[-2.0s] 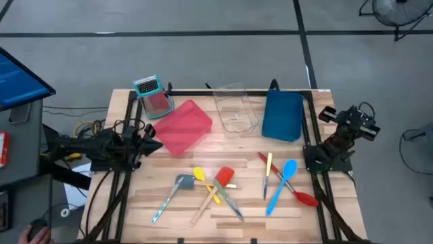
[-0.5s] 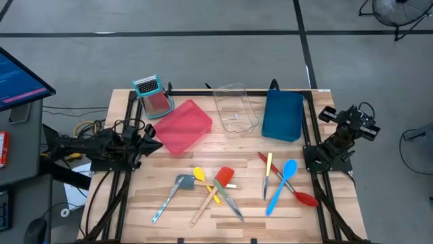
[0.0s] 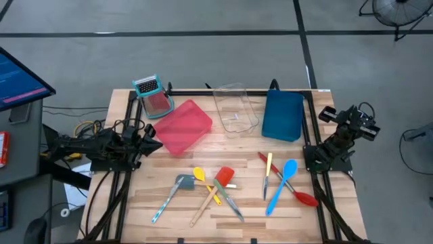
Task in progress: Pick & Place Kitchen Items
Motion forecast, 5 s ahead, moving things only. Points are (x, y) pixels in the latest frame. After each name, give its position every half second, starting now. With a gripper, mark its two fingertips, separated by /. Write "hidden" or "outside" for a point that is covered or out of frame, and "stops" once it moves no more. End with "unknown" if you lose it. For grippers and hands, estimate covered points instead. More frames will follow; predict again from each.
robot's left gripper: (161, 145)/(161, 145) (157, 142)/(157, 142) (152, 139)/(152, 139) (143, 127)/(143, 127) (150, 125)/(150, 125) (158, 128)/(158, 128) stops
robot's right gripper: (355, 108)/(353, 107) (355, 108)/(353, 107) (348, 105)/(347, 104) (311, 116)/(310, 115) (299, 108)/(300, 105) (290, 110)/(295, 103) (273, 142)/(278, 136) (284, 160)/(295, 156) (268, 169)/(280, 166) (263, 175)/(274, 172) (261, 176)/(272, 174)

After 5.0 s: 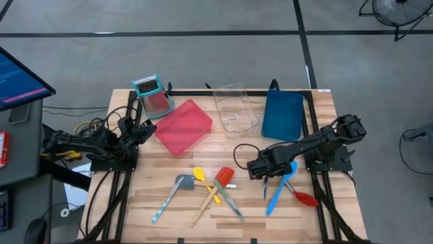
yellow-handled knife: (267, 176) (267, 176) (264, 176) (261, 176) (257, 164) (250, 137) (249, 111) (239, 96) (234, 100) (234, 105) (234, 106)
robot's right gripper: (261, 176)/(272, 174) (261, 176)/(269, 175) (266, 175)/(268, 175) (260, 175)/(263, 175) (255, 169)/(257, 169) (247, 134)/(248, 134) (247, 110)/(248, 110) (236, 95)/(237, 94) (230, 101)/(232, 100) (231, 105)/(233, 105) (231, 106)/(233, 105)

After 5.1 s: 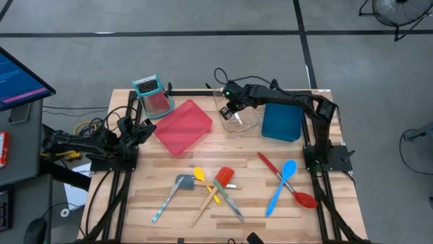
robot's right gripper: (230, 107)/(232, 105) (230, 107)/(231, 105) (230, 107)/(232, 106) (232, 112)/(234, 111) (230, 115)/(234, 111) (237, 109)/(245, 101) (262, 132)/(273, 126) (281, 169)/(294, 168) (274, 186)/(287, 188) (271, 191)/(283, 192) (274, 191)/(276, 191)

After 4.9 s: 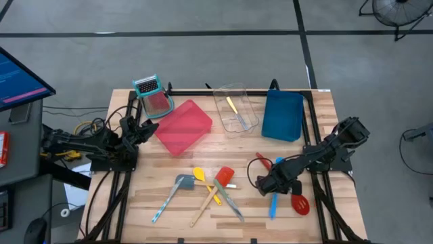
blue spoon: (277, 186) (271, 167) (265, 149) (262, 133) (259, 118) (264, 106) (278, 98) (284, 97) (283, 102) (282, 107) (281, 111)
robot's right gripper: (275, 191)/(277, 192) (267, 183)/(269, 183) (260, 156)/(262, 156) (247, 139)/(247, 138) (249, 138)/(248, 137) (250, 106)/(251, 106) (271, 103)/(272, 103) (283, 102)/(285, 102) (283, 108)/(285, 107) (282, 110)/(284, 110) (281, 114)/(283, 113)

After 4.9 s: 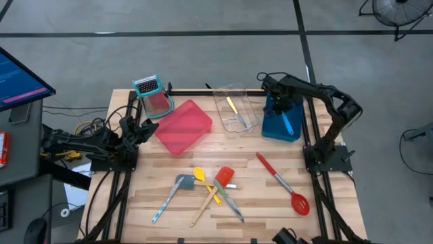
red slotted spoon: (285, 186) (285, 186) (285, 186) (285, 186) (285, 186) (285, 186) (285, 186) (285, 186) (283, 184) (271, 170) (257, 152)
robot's right gripper: (281, 113)/(283, 112) (282, 115)/(284, 114) (282, 116)/(286, 114) (278, 112)/(288, 109) (282, 140)/(292, 136) (275, 171)/(282, 163) (276, 181)/(283, 174) (277, 181)/(282, 175) (277, 178)/(279, 176) (264, 171)/(266, 169) (253, 145)/(253, 143)

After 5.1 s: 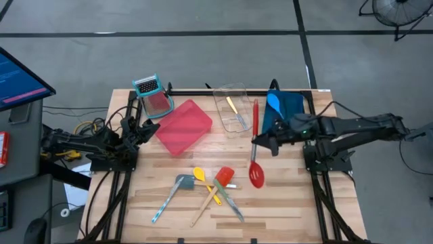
red slotted spoon: (255, 147) (262, 133) (290, 127) (315, 126) (314, 112) (296, 77) (286, 75) (283, 79) (290, 83) (290, 88) (286, 95)
robot's right gripper: (251, 141)/(252, 139) (263, 128)/(261, 126) (292, 125)/(288, 121) (322, 127)/(318, 122) (324, 112)/(321, 106) (293, 76)/(293, 73) (284, 69)/(286, 68) (282, 73)/(285, 72) (287, 78)/(290, 78) (289, 82)/(292, 82) (285, 88)/(288, 87)

